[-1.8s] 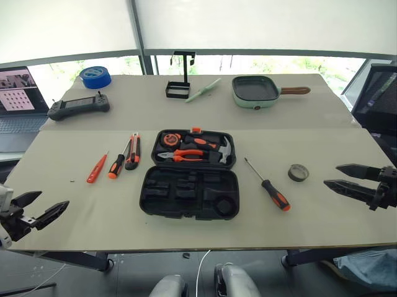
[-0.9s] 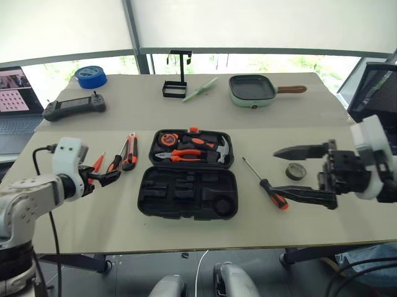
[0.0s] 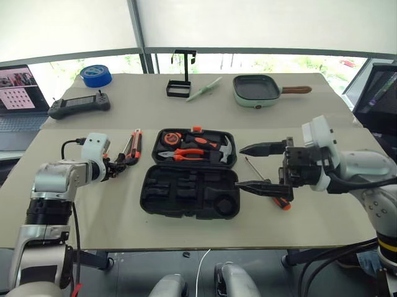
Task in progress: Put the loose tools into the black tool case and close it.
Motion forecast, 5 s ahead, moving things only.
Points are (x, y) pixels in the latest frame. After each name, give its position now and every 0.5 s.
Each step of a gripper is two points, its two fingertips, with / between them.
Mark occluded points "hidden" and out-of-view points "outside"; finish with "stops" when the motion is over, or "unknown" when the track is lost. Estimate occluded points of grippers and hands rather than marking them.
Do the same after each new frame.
black and orange screwdriver: (120, 160) (150, 136) (177, 153) (186, 171) stops
left gripper: (118, 165)/(127, 166) (140, 139)/(146, 146) (162, 153)/(163, 159) (171, 168)/(170, 174) (174, 165)/(173, 170) (179, 163)/(177, 167) (181, 164)/(180, 168) (184, 165)/(183, 169) (187, 163)/(185, 174) (190, 160)/(187, 182) (193, 164)/(189, 195)
right gripper: (239, 152)/(234, 184) (246, 151)/(240, 180) (253, 154)/(245, 180) (256, 155)/(246, 180) (256, 155)/(246, 180) (256, 155)/(246, 180) (256, 156)/(246, 180) (257, 156)/(246, 180) (273, 167)/(259, 187) (301, 185)/(282, 201) (303, 189)/(284, 200)

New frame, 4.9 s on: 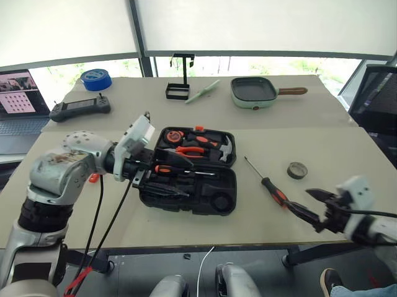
black and orange screwdriver: (270, 185) (277, 180) (268, 174) (215, 170) (200, 177) (200, 179) (201, 179) (202, 180) (205, 180) (207, 180) (198, 180)
orange voltage tester pen: (100, 168) (100, 168) (100, 168) hidden hidden hidden (95, 169) hidden hidden (102, 166) (90, 171)
left gripper: (194, 165)/(189, 196) (193, 163)/(190, 193) (186, 162)/(184, 193) (160, 164)/(161, 193) (154, 157)/(159, 185) (156, 155)/(160, 182) (157, 156)/(161, 183) (156, 156)/(160, 183) (111, 175)/(125, 193) (60, 193)/(82, 200) (89, 167)/(101, 174)
right gripper: (305, 190)/(284, 202) (295, 183)/(281, 191) (272, 174)/(265, 181) (220, 166)/(218, 177) (208, 171)/(206, 183) (203, 172)/(201, 184) (196, 175)/(194, 180) (182, 166)/(181, 171) (192, 157)/(192, 173) (210, 155)/(209, 186) (210, 161)/(207, 193)

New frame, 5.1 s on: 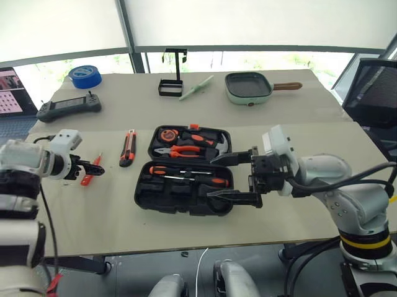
black tool case: (186, 171) (190, 171) (192, 171) (194, 170) stops
black and orange screwdriver: (177, 171) (181, 171) (184, 170) (185, 170) stops
black and orange screwdriver: (199, 180) (203, 180) (205, 180) (207, 179) stops
orange voltage tester pen: (92, 171) (96, 168) (151, 179) (181, 184) (181, 181) (183, 180) (184, 181) (184, 181) (184, 181) (180, 181) (176, 181)
orange and black utility knife: (128, 148) (133, 147) (136, 146) (138, 145) stops
left gripper: (92, 164)/(105, 171) (92, 170)/(97, 173) (140, 178)/(140, 183) (167, 181)/(164, 187) (168, 176)/(165, 182) (173, 165)/(169, 182) (174, 170)/(172, 182) (175, 175)/(175, 179) (179, 175)/(177, 179) (180, 174)/(177, 177) (147, 173)/(151, 179)
right gripper: (210, 161)/(207, 194) (214, 161)/(210, 194) (229, 169)/(221, 199) (239, 174)/(229, 202) (241, 172)/(229, 199) (240, 170)/(227, 197) (238, 171)/(225, 197) (238, 171)/(225, 197) (237, 170)/(225, 196) (237, 170)/(225, 195) (233, 164)/(222, 190)

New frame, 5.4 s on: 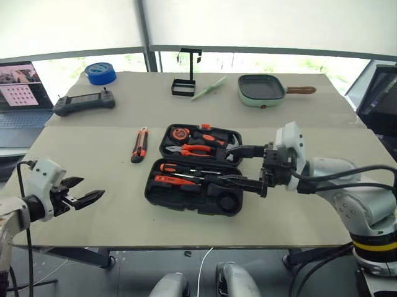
orange and black utility knife: (141, 145) (137, 146) (135, 147) (132, 134) (164, 183) (181, 195) (183, 195) stops
black electrical tape roll: hidden (299, 170) (300, 170) hidden hidden hidden hidden hidden (305, 172) stops
left gripper: (84, 179)/(105, 191) (119, 142)/(133, 149) (132, 147)/(142, 151) (127, 141)/(135, 144) (149, 183)/(150, 191) (165, 192)/(163, 201) (172, 179)/(166, 203) (168, 184)/(164, 200) (164, 190)/(163, 194) (174, 185)/(171, 189) (188, 194)/(185, 198)
right gripper: (226, 151)/(217, 178) (222, 156)/(213, 182) (223, 159)/(212, 186) (229, 164)/(218, 191) (233, 175)/(224, 203) (234, 176)/(224, 204) (234, 175)/(223, 203) stops

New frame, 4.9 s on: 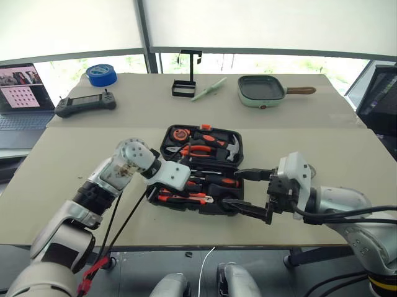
orange and black utility knife: (184, 197) (185, 198) (185, 198) (184, 198) (182, 198) (182, 198) (179, 198) (179, 199) (180, 199) (181, 199) (187, 206)
black electrical tape roll: (306, 173) (306, 173) (306, 173) (306, 172) (305, 172) (304, 172) (290, 166) (268, 171) (247, 186) (226, 201) (234, 207)
left gripper: (188, 194)/(185, 197) (189, 194)/(185, 198) (186, 195)/(183, 199) (189, 172)/(186, 186) (194, 139)/(193, 170) (197, 143)/(196, 177) (194, 147)/(193, 180) (190, 152)/(189, 183) (185, 157)/(184, 186) (181, 162)/(179, 189) (169, 170)/(167, 191)
right gripper: (233, 173)/(222, 200) (234, 176)/(223, 203) (234, 176)/(223, 202) (257, 177)/(243, 200) (294, 175)/(276, 190) (297, 167)/(283, 176) (285, 163)/(276, 169) (267, 164)/(261, 174) (250, 171)/(245, 191) (233, 178)/(228, 207) (249, 178)/(243, 196)

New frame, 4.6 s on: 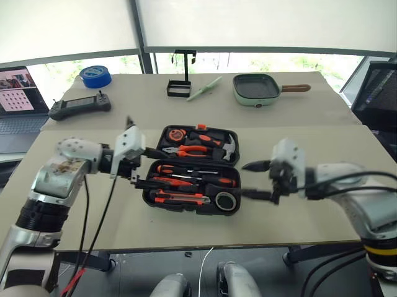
black tool case: (194, 171) (202, 178) (209, 186) (215, 191) (214, 191) (213, 190) (212, 190) (214, 180) (216, 162) (215, 176) (214, 190)
black and orange screwdriver: (185, 171) (191, 178) (198, 186) (202, 192) (201, 191) (199, 191) (199, 191) (201, 185) (204, 174) (203, 177) (201, 178)
black and orange screwdriver: (207, 180) (214, 187) (222, 194) (227, 199) (225, 199) (223, 198) (223, 198) (225, 190) (227, 178) (225, 183) (223, 186)
orange voltage tester pen: (174, 182) (182, 191) (189, 200) (194, 207) (193, 207) (191, 206) (191, 206) (194, 199) (198, 187) (194, 189) (190, 188)
orange and black utility knife: (180, 199) (189, 208) (198, 217) (204, 225) (203, 225) (201, 224) (201, 224) (204, 216) (209, 202) (204, 204) (198, 203)
black electrical tape roll: (226, 201) (236, 209) (247, 217) (255, 223) (253, 222) (252, 221) (252, 220) (253, 211) (255, 195) (252, 201) (249, 204)
left gripper: (170, 157)/(167, 184) (169, 173)/(167, 192) (168, 190)/(167, 200) (167, 203)/(166, 207) (175, 177)/(175, 180) (176, 162)/(176, 165) (169, 162)/(169, 166) (168, 155)/(168, 159) (169, 144)/(170, 149) (163, 154)/(168, 161) (145, 161)/(158, 173)
right gripper: (242, 168)/(234, 192) (250, 180)/(246, 197) (259, 192)/(257, 203) (265, 203)/(265, 208) (251, 174)/(251, 179) (244, 158)/(243, 162) (246, 159)/(246, 163) (250, 151)/(249, 155) (255, 137)/(255, 143) (263, 159)/(258, 162) (269, 193)/(263, 202)

